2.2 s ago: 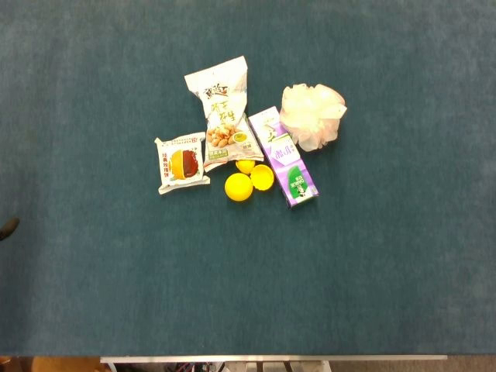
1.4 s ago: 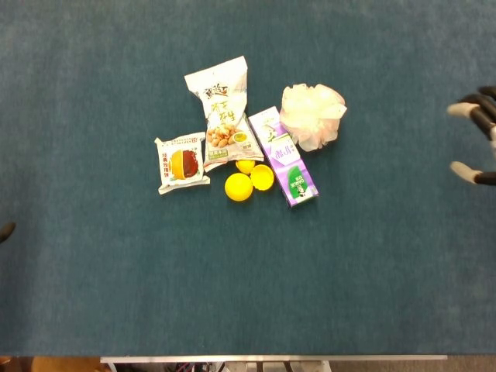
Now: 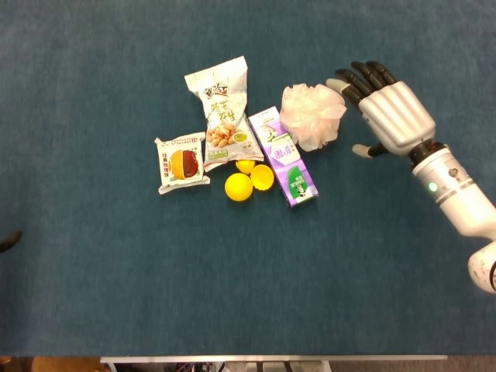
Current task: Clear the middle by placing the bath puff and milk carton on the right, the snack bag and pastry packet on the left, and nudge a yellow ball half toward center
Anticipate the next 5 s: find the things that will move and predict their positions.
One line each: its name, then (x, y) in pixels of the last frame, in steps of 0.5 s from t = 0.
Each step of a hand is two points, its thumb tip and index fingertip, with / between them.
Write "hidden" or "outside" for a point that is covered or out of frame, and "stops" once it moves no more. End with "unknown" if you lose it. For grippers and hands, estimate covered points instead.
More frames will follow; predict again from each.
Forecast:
pink bath puff: (312, 116) (312, 116) (309, 116) (329, 122) (360, 141) (407, 194) (415, 214) (392, 205) (391, 202) stops
left robot hand: (19, 233)/(0, 157) (18, 235)/(0, 159) (12, 240)/(0, 164) (17, 241)/(0, 164) (24, 239)/(3, 163) (32, 235)/(13, 159) (31, 237)/(10, 161) (29, 239)/(9, 163) (29, 240)/(7, 164) (24, 243)/(0, 168) (29, 242)/(5, 167)
right robot hand: (355, 148)/(329, 82) (332, 142)/(306, 79) (319, 144)/(282, 86) (327, 135)/(310, 105) (363, 155)/(343, 124) (415, 211)/(390, 177) (434, 242)/(400, 193) (406, 236)/(369, 166) (372, 184)/(338, 124) (332, 153)/(281, 118) (319, 188)/(274, 171)

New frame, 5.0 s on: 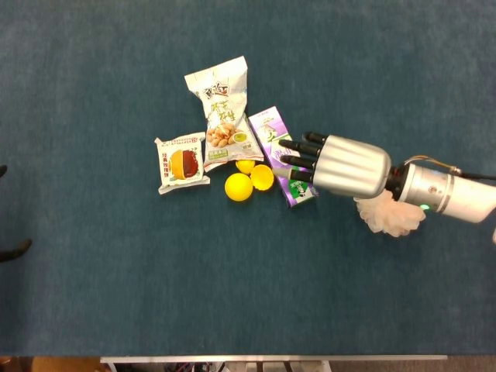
pink bath puff: (391, 202) (391, 202) (391, 202) (391, 202) (393, 203) (400, 205) (419, 208) (413, 203) stops
purple carton: (284, 157) (281, 156) (279, 151) (295, 152) (320, 164) (349, 179) (380, 190) (368, 186) stops
hollow yellow ball half: (262, 177) (261, 179) (259, 183) (266, 187) stops
left robot hand: (29, 242)/(5, 167) (26, 245)/(1, 171) (21, 248)/(0, 173) (21, 247)/(0, 174) (26, 246)/(2, 172) (31, 244)/(6, 170) (36, 241)/(12, 168) (40, 235)/(16, 159) (89, 220)/(81, 143) (138, 212)/(146, 138) (156, 200)/(169, 127)
right robot hand: (319, 188)/(274, 171) (313, 189)/(260, 172) (305, 186)/(255, 172) (312, 187)/(267, 173) (334, 200)/(291, 183) (362, 215)/(319, 195) (387, 226)/(339, 198) (359, 211)/(303, 174) (361, 186)/(328, 133) (369, 176)/(350, 114) (373, 173)/(359, 109)

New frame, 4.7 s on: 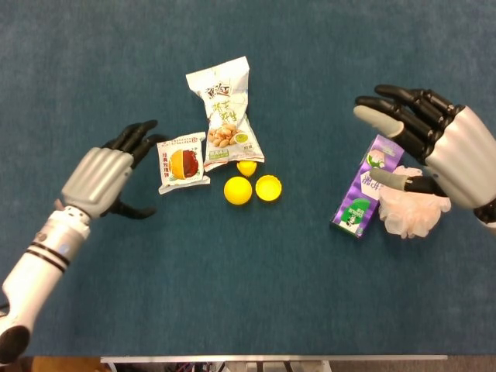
square pastry packet: (182, 162) (182, 162) (182, 162) (182, 162) (182, 162) (181, 162) (167, 159) (103, 155) (84, 157) stops
left robot hand: (153, 211)/(167, 138) (158, 194)/(170, 122) (166, 196)/(169, 125) (178, 191)/(166, 128) (185, 188)/(166, 131) (185, 189)/(168, 135) (167, 187)/(148, 136) (108, 183)/(84, 133) (121, 170)/(92, 107) (195, 142)/(164, 85) (251, 161)/(238, 96)
right robot hand: (372, 174)/(356, 110) (374, 173)/(360, 109) (373, 173)/(358, 109) (375, 174)/(360, 108) (376, 174)/(363, 108) (377, 173)/(365, 107) (378, 173)/(367, 106) (377, 173)/(367, 106) (373, 173)/(362, 106) (379, 171)/(373, 101) (392, 167)/(394, 94)

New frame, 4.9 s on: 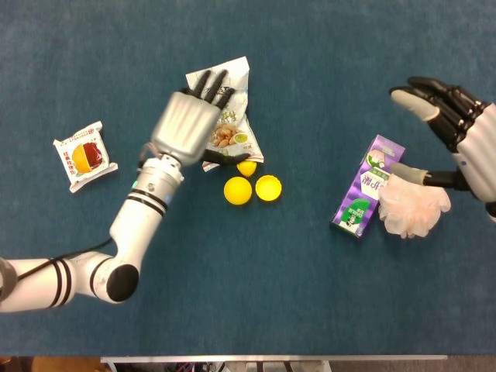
white peanut snack bag: (226, 113) (226, 113) (219, 111) (195, 109) (175, 111) (174, 113) (174, 113) (174, 113) (174, 113) (174, 113) (168, 112)
domed yellow ball half: (238, 191) (238, 191) (238, 191) (208, 200) (168, 219) (148, 235) stops
left robot hand: (249, 155)/(233, 90) (266, 197)/(270, 136) (256, 187)/(259, 128) (231, 182)/(229, 123) (211, 183)/(205, 121) (221, 174)/(224, 110) (228, 164)/(229, 102) (221, 168)/(223, 123) (215, 162)/(219, 127) (210, 154)/(214, 123) (193, 149)/(195, 115)
right robot hand: (391, 167)/(393, 95) (398, 166)/(405, 92) (400, 165)/(409, 91) (400, 163)/(409, 89) (397, 162)/(406, 88) (395, 162)/(406, 86) (400, 161)/(412, 85) stops

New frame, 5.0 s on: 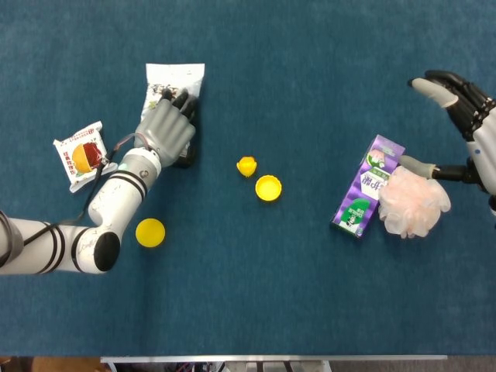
square pastry packet: (84, 157) (82, 157) (74, 158) stops
white peanut snack bag: (168, 112) (129, 112) (118, 114) stops
left robot hand: (193, 149)/(195, 115) (162, 145)/(157, 109) (179, 140)/(181, 105) (165, 141)/(168, 98) (133, 173)/(134, 123) (129, 215)/(134, 158) (137, 251)/(147, 189) (150, 258)/(170, 199) (151, 256)/(174, 203) (146, 252)/(168, 205) (146, 250)/(163, 210)
right robot hand: (401, 159)/(413, 82) (401, 159)/(415, 82) (402, 156)/(417, 78) (404, 139)/(423, 58) (385, 131)/(391, 50) (379, 125)/(381, 43) (379, 119)/(380, 35) (385, 113)/(388, 28) (385, 118)/(389, 34) (385, 121)/(388, 38) (385, 123)/(388, 41)

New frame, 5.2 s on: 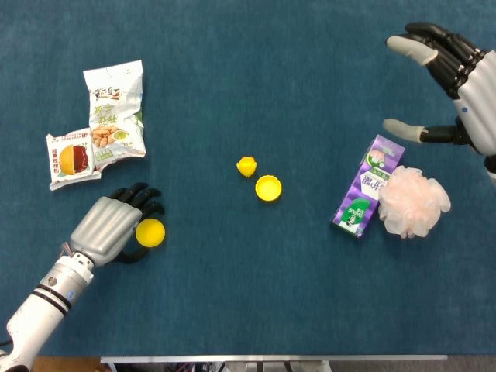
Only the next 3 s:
domed yellow ball half: (150, 232) (152, 232) (165, 232) (205, 221) (226, 203) (229, 195) (228, 197)
left robot hand: (147, 249)/(163, 212) (148, 248)/(160, 217) (160, 248)/(172, 218) (199, 237)/(213, 207) (220, 219)/(235, 186) (207, 201)/(226, 156) (150, 172)/(164, 125)
right robot hand: (385, 123)/(388, 42) (387, 124)/(391, 42) (388, 122)/(392, 41) (392, 123)/(399, 40) (402, 124)/(411, 41) (423, 129)/(434, 48) (456, 147)/(465, 71)

